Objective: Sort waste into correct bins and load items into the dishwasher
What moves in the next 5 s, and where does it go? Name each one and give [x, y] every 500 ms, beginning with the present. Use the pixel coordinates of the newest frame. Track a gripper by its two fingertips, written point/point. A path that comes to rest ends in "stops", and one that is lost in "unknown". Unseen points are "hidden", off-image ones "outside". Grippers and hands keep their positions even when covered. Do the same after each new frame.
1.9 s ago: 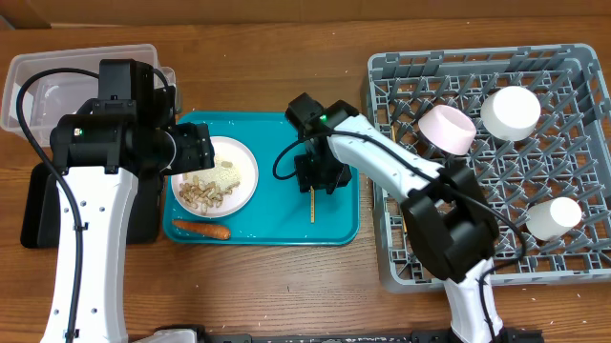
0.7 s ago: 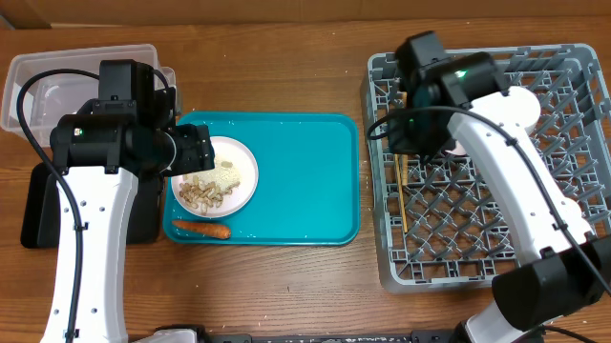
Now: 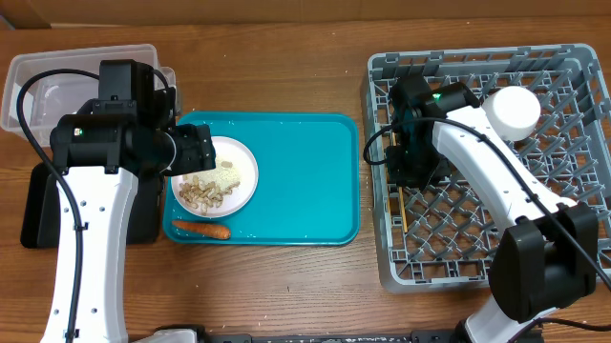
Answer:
pale pink plate: [215, 176] [215, 176] [215, 176] [215, 176] [214, 174] [210, 171] [204, 167] [191, 168] [157, 183] [126, 188] [114, 180]
rice and peanut scraps: [209, 186] [209, 186] [209, 186] [209, 186] [207, 185] [203, 183] [200, 181] hidden [152, 196] [123, 206] [118, 213]
robot's left gripper: [172, 163]/[214, 154] [188, 159]/[231, 153] [241, 169]/[277, 172] [251, 187]/[282, 190] [257, 186]/[263, 187] [250, 185]/[250, 185] [245, 178]/[245, 178] [238, 170]/[238, 170] [197, 176]/[197, 176] [166, 173]/[166, 173] [123, 163]/[123, 163]
robot's right gripper: [401, 185]/[415, 183] [433, 155]/[459, 158] [483, 148]/[513, 159] stops

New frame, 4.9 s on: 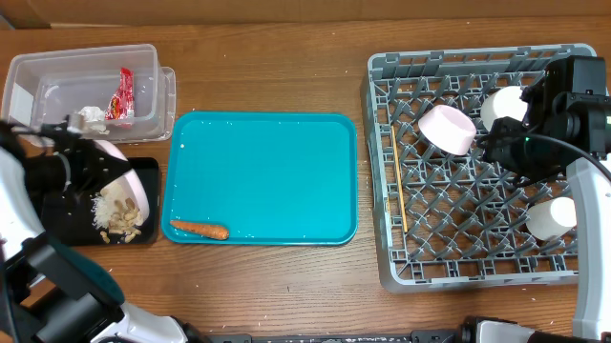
pale pink plate: [116, 183] [104, 171] [106, 166] [114, 163] [212, 149] [287, 174] [279, 186] [278, 185] [278, 185] [289, 189] [367, 116]
robot's left gripper: [131, 165]/[131, 165] [106, 157]/[106, 157] [106, 154]/[106, 154] [109, 152]/[109, 151] [225, 146]/[225, 146] [318, 176]/[318, 176] [294, 179]/[312, 180] [195, 174]/[231, 163] [186, 174]/[224, 162] stops
robot's right gripper: [482, 151]/[510, 162] [482, 151]/[510, 162] [482, 152]/[510, 163] [482, 153]/[510, 163] [482, 153]/[510, 163] [479, 154]/[508, 164] [460, 146]/[488, 154] [345, 156]/[372, 151] [309, 192]/[332, 188] [326, 190]/[326, 190] [438, 82]/[438, 82]

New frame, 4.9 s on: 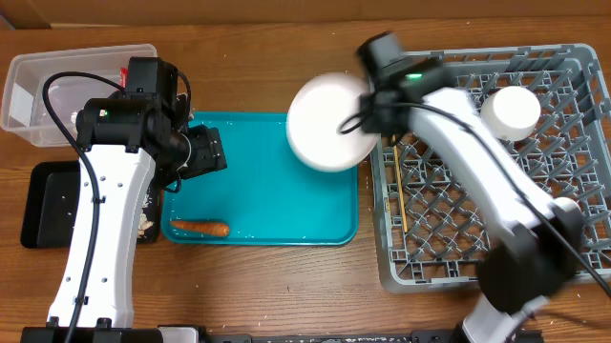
pale pink plate: [333, 122] [460, 101] [528, 106] [480, 127] [472, 144] [476, 147] stops
robot's left gripper: [185, 174]/[223, 161] [185, 172]/[223, 160] [184, 171]/[222, 159] [183, 171]/[223, 158] [181, 178]/[225, 163] [189, 216]/[233, 189] [184, 246]/[216, 210] [185, 245]/[213, 209] [187, 251]/[215, 216] [176, 231]/[207, 196] [179, 227]/[209, 193]
robot's right gripper: [389, 114]/[389, 114] [566, 90]/[567, 90] [557, 150]/[557, 150] [512, 155]/[515, 156] [456, 144]/[496, 159] [500, 147]/[549, 177] [495, 149]/[544, 178] stops

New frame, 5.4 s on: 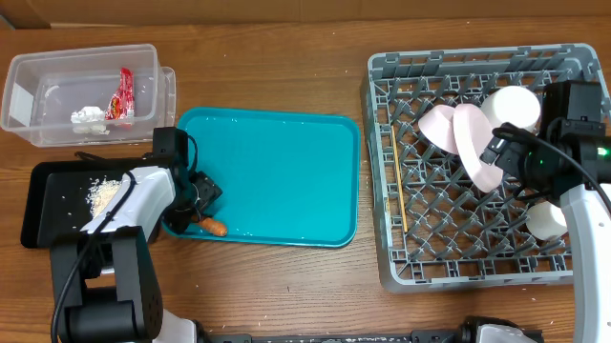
orange carrot: [202, 222] [204, 218] [197, 205] [144, 194] [112, 202] [107, 217] [107, 223] hidden hidden [107, 223] [107, 223]
robot's left gripper: [188, 222]/[210, 200] [197, 213]/[202, 208] [193, 196]/[196, 194] [127, 182]/[130, 180] [91, 196]/[93, 194] [93, 211]/[107, 196] [96, 174]/[123, 154] [138, 203]/[191, 189] [130, 221]/[185, 204] [133, 248]/[188, 229] [136, 255]/[190, 235]
robot's right gripper: [494, 152]/[543, 181] [494, 152]/[543, 181] [494, 152]/[543, 181] [494, 153]/[543, 181] [494, 153]/[543, 182] [494, 153]/[543, 182] [460, 135]/[509, 153] [423, 161]/[472, 167] [445, 186]/[498, 188] [452, 205]/[507, 207] [454, 205]/[510, 206]

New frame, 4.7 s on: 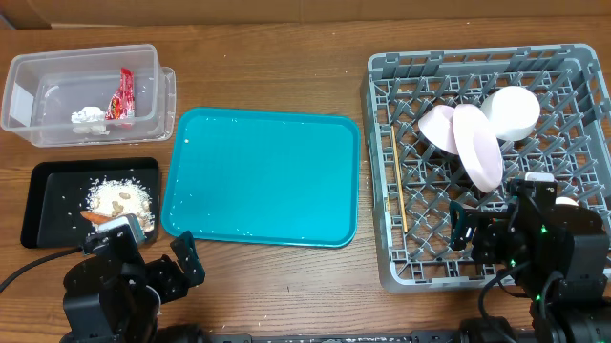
robot's left gripper: [136, 255]/[189, 235] [136, 255]/[190, 236] [137, 256]/[191, 236] [137, 256]/[191, 236] [137, 256]/[191, 236] [137, 256]/[191, 236] [130, 258]/[185, 237] [153, 219]/[202, 209] [167, 202]/[217, 201] stops
robot's right gripper: [452, 205]/[507, 207] [460, 204]/[517, 201] [450, 189]/[504, 181] [429, 198]/[478, 188] stops

